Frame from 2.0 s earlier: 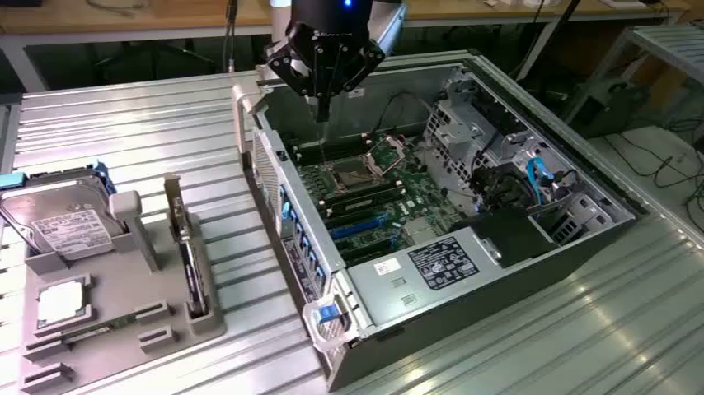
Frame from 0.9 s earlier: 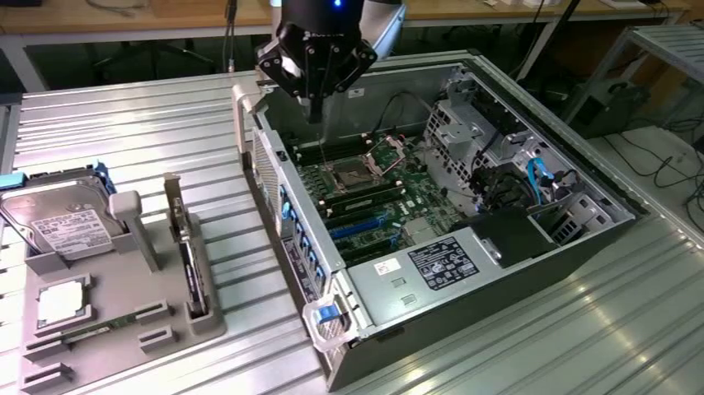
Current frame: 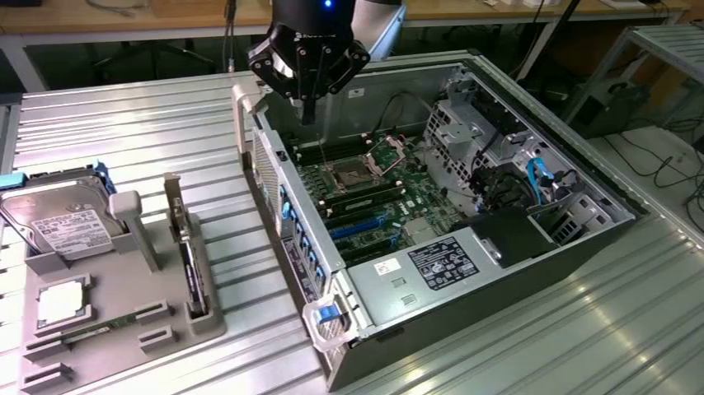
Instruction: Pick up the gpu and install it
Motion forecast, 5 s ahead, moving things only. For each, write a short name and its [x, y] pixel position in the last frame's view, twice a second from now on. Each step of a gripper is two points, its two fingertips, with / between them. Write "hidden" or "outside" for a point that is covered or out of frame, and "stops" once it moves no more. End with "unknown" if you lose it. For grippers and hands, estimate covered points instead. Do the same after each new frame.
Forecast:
gripper: [307, 120]/[307, 120] [305, 121]/[305, 121] [303, 121]/[302, 121] [300, 122]/[300, 122] [297, 123]/[297, 123] [295, 123]/[294, 124] [291, 124]/[290, 125] [288, 125]/[288, 125] [286, 126]/[285, 126] [282, 126]/[282, 127] [280, 127]/[279, 128]

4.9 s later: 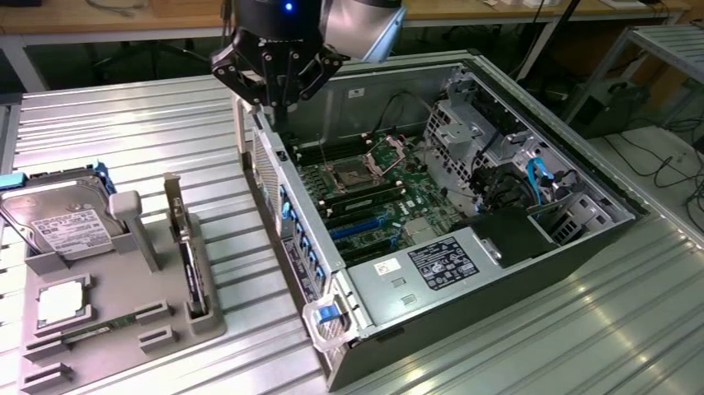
gripper: [280, 127]/[280, 127] [277, 128]/[277, 128] [274, 129]/[273, 129] [269, 130]/[268, 130] [264, 132]/[264, 132] [262, 135]/[261, 135] [260, 138]/[259, 138] [258, 140]/[257, 140] [255, 141]/[254, 141] [252, 143]/[251, 144] [249, 145]/[249, 145]

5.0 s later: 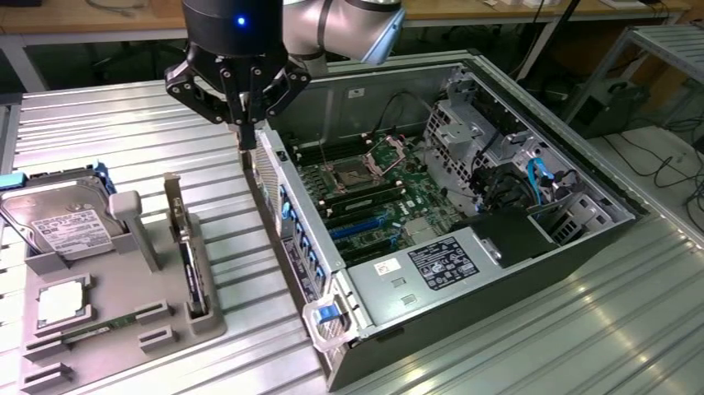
gripper: [249, 145]/[249, 145] [246, 147]/[245, 147] [242, 149]/[241, 149] [237, 151]/[237, 151] [232, 154]/[232, 154] [228, 155]/[228, 155] [224, 157]/[223, 157] [220, 157]/[219, 157] [216, 158]/[215, 158] [210, 160]/[210, 160] [205, 162]/[205, 162]

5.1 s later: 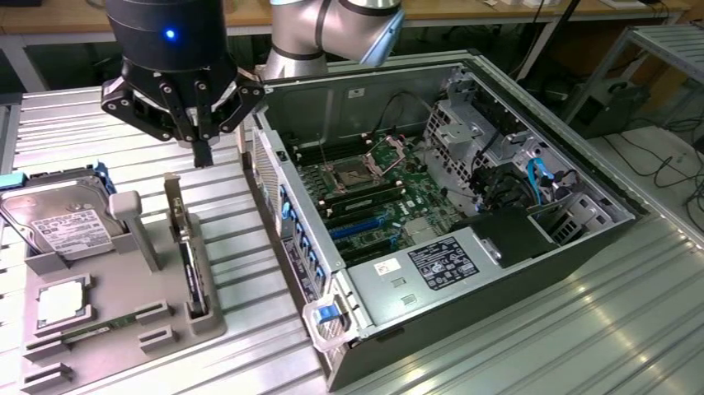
gripper: [204, 162]/[204, 162] [199, 164]/[198, 164] [192, 166]/[191, 166] [186, 168]/[185, 168] [179, 170]/[179, 170] [174, 172]/[173, 172] [167, 175]/[167, 175] [161, 177]/[160, 177] stops

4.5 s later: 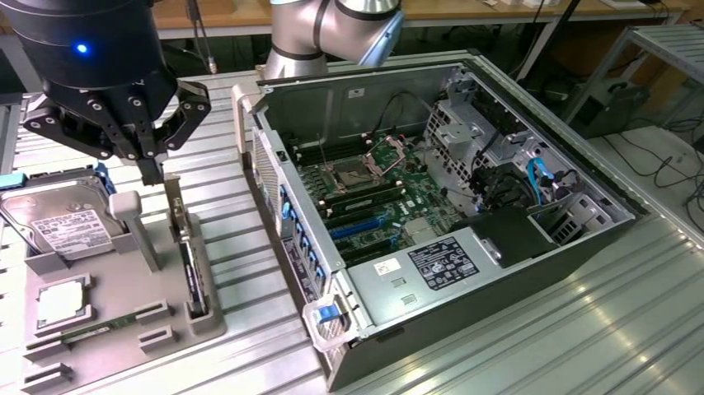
gripper: [156, 179]/[155, 179] [156, 179]/[155, 179] [163, 178]/[148, 180] [177, 175]/[133, 182] [183, 172]/[125, 182] [183, 172]/[126, 185] [184, 176]/[127, 188] [185, 180]/[129, 192] [185, 182]/[130, 195] stops

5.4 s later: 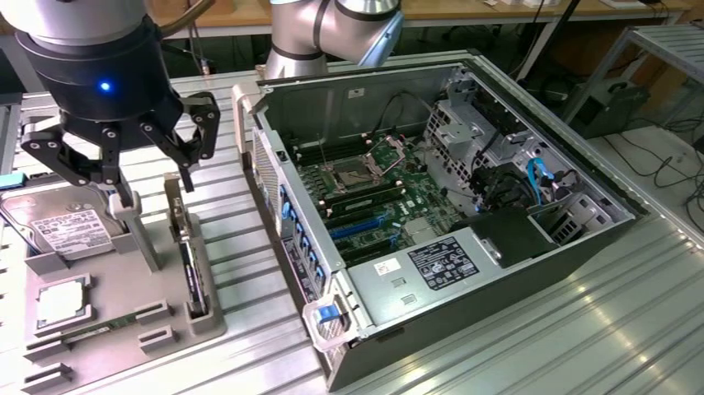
gripper: [187, 187]/[132, 200] [187, 189]/[133, 202] [188, 191]/[134, 204] [188, 193]/[135, 206] [189, 195]/[136, 208] [189, 196]/[136, 209] [190, 199]/[138, 212] [190, 201]/[139, 214] stops

